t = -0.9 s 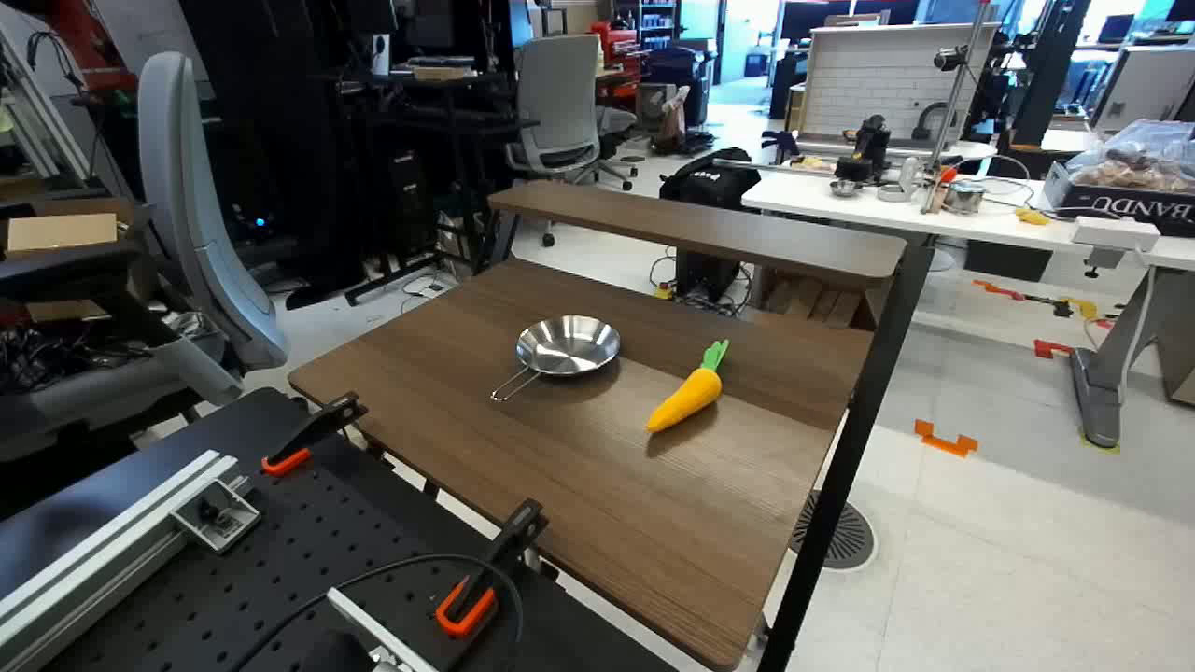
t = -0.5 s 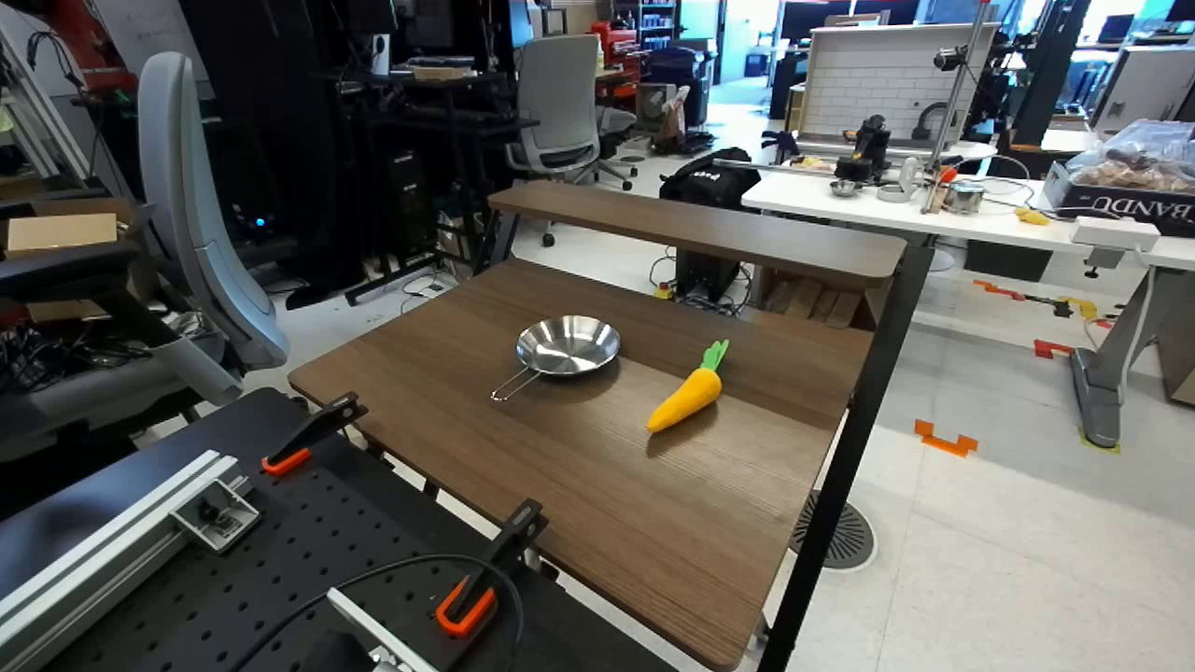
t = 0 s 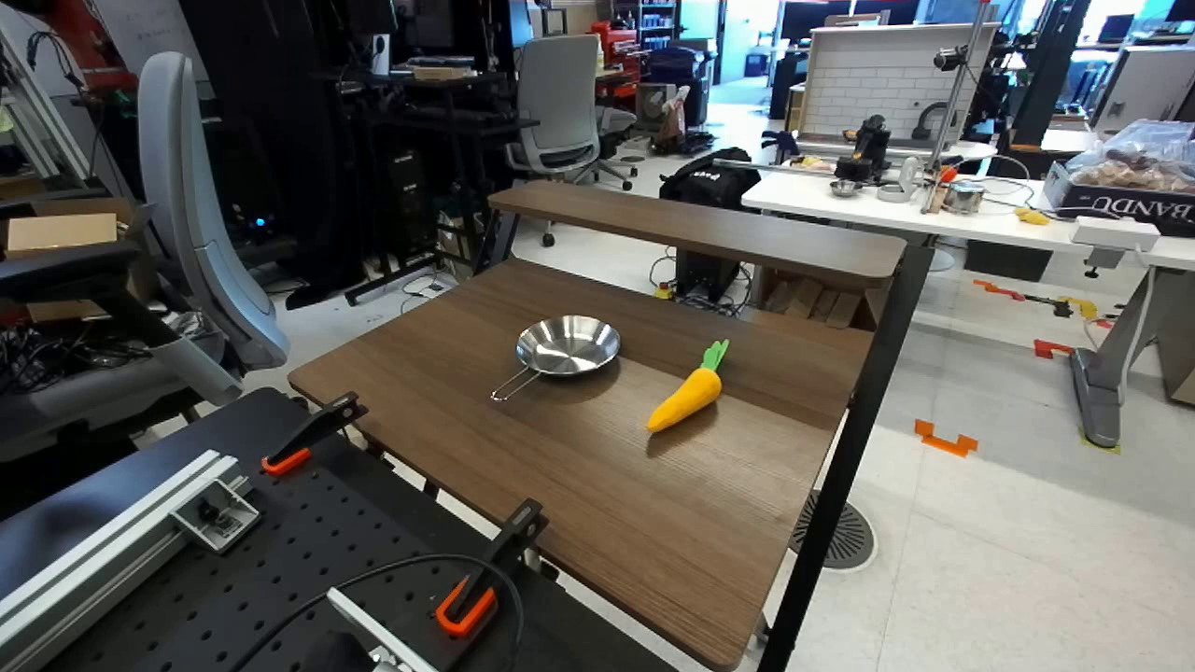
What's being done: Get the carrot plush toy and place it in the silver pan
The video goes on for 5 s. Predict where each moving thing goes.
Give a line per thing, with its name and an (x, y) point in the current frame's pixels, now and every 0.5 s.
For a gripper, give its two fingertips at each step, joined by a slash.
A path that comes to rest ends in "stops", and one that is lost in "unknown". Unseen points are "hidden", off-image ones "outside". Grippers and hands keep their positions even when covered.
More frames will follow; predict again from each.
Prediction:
gripper: (380, 27)/(303, 34) (380, 27)/(303, 34) (380, 28)/(303, 34) (391, 98)/(316, 95) (493, 250)/(418, 225) (569, 348)/(496, 312) (635, 370)/(565, 338) (703, 371)/(632, 343) (729, 380)/(661, 355) (716, 398)/(651, 374) (712, 417)/(649, 392)

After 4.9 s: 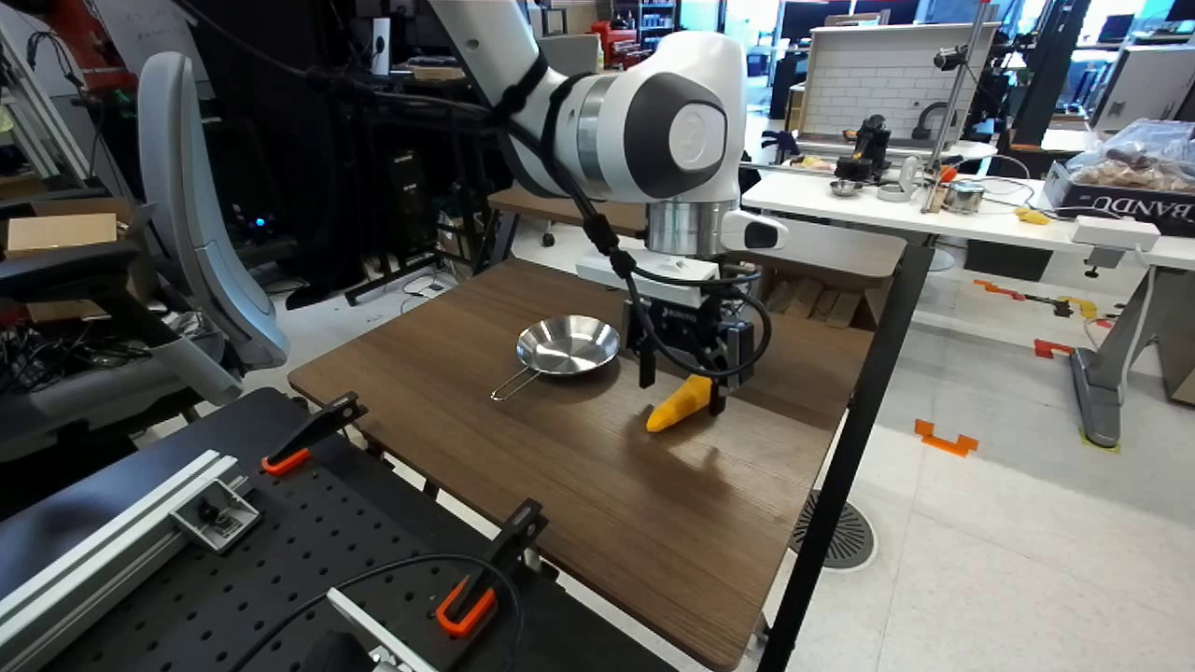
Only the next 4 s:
orange carrot plush toy: (691, 392) (689, 391) (693, 371) (642, 347) (592, 322) (545, 299) (562, 342) (574, 345) (575, 344)
gripper: (712, 414)/(648, 389) (706, 422)/(672, 410) (693, 389)/(685, 387) (650, 330)/(642, 328) (585, 309)/(577, 308) (547, 315)/(540, 313) (569, 320)/(539, 313) (589, 316)/(529, 302) (586, 289)/(524, 277)

